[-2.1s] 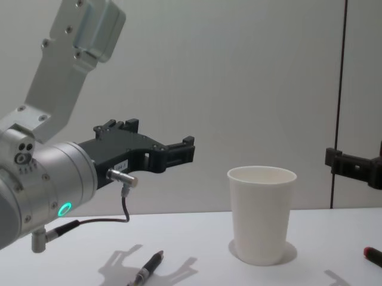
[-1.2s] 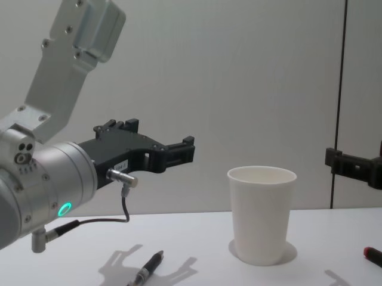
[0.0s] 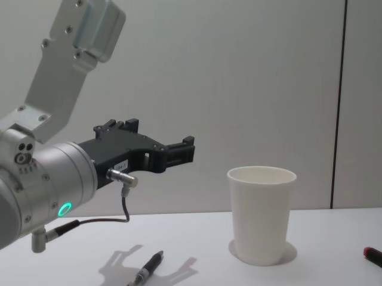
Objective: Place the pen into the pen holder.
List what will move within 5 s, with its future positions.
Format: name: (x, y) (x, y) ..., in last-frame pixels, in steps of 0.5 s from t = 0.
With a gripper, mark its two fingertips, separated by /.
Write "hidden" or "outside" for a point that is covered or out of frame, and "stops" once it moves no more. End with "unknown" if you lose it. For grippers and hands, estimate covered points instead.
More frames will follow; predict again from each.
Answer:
right gripper: outside outside outside outside outside (373, 274)/(381, 261) (371, 275)/(381, 262) (376, 274)/(381, 263) (381, 273)/(381, 265) outside outside

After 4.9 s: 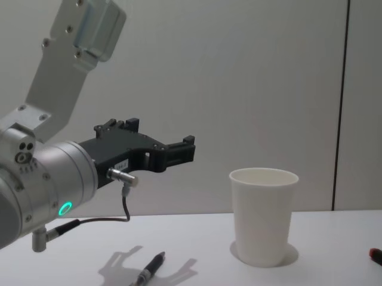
black marker with red ends: (379, 257) (378, 248) (377, 240) (377, 201) (374, 151) (351, 95) (319, 76) (290, 82) (266, 100) (247, 116) (245, 162)
right gripper: outside outside (376, 247)/(381, 242) (368, 200)/(380, 195) (357, 139)/(371, 134) (330, 79)/(345, 72) (297, 59)/(312, 52) (270, 65)/(284, 59) (247, 83)/(261, 77) (230, 100)/(244, 93) (219, 110)/(240, 102)

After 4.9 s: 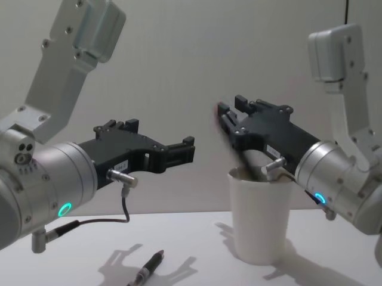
black marker with red ends: (241, 153) (264, 198) (247, 196) (247, 196) (255, 197) (249, 197) stops
left gripper: (134, 125)/(190, 144) (134, 125)/(190, 144) (134, 125)/(190, 144) (134, 125)/(190, 144) (134, 125)/(190, 144) (134, 125)/(190, 144) (134, 125)/(190, 144) (134, 125)/(190, 144) (131, 129)/(187, 148) (113, 152)/(171, 171) (89, 192)/(150, 212)
right gripper: (221, 109)/(239, 102) (209, 116)/(245, 101) (208, 106)/(254, 88) (235, 86)/(285, 70) (255, 89)/(305, 75) (288, 113)/(340, 102) (319, 142)/(373, 133) (327, 154)/(381, 145) stops

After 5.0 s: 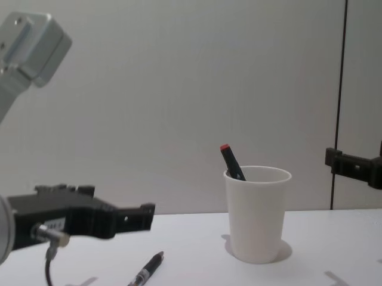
left gripper: (89, 192)/(150, 212) (81, 232)/(145, 249) (88, 245)/(153, 261) (95, 258)/(160, 274) (99, 269)/(164, 284) (101, 278)/(165, 285) (101, 285)/(165, 285) (101, 285)/(164, 285) (101, 285)/(164, 285) (105, 285)/(160, 285) (113, 285)/(150, 285)

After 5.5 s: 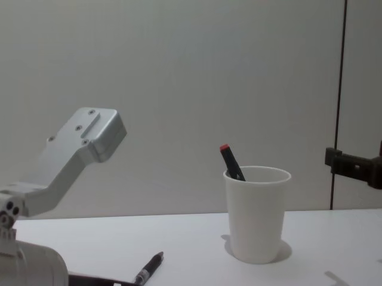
black and silver ballpoint pen: (139, 278) (139, 279) (138, 277) (129, 246) (132, 194) (157, 157) (193, 136) (230, 135) (246, 137) (253, 139) (255, 140)
left gripper: (121, 285)/(141, 285) (125, 285)/(138, 285) (128, 284)/(135, 285) (123, 252)/(132, 255) (124, 200)/(133, 203) (146, 165)/(156, 168) (180, 145)/(190, 148) (213, 144)/(225, 147) (227, 147)/(238, 151) (233, 149)/(245, 153) (235, 150)/(247, 154)
right gripper: (329, 156)/(381, 148) (329, 156)/(381, 148) (329, 156)/(381, 148) (329, 156)/(381, 148) (329, 156)/(381, 148) (329, 156)/(381, 148) (329, 156)/(381, 148) (329, 156)/(381, 148) (323, 147)/(374, 145) (319, 129)/(364, 139) (321, 94)/(351, 129)

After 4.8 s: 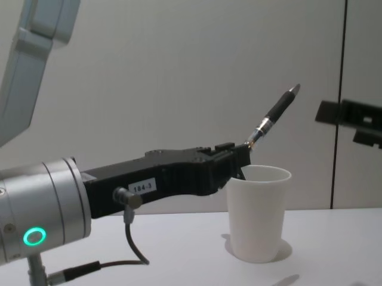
black and silver ballpoint pen: (255, 140) (255, 140) (255, 140) (255, 140) (255, 140) (255, 140) (255, 140) (255, 140) (256, 140) (258, 143) (260, 148)
right gripper: (321, 111)/(358, 135) (321, 73)/(342, 124) (315, 53)/(329, 120) (304, 52)/(319, 121) (293, 62)/(312, 127) (282, 74)/(303, 133) (268, 82)/(291, 136) (259, 93)/(278, 135) (261, 105)/(271, 126) (264, 112)/(270, 122) (264, 113)/(270, 123)

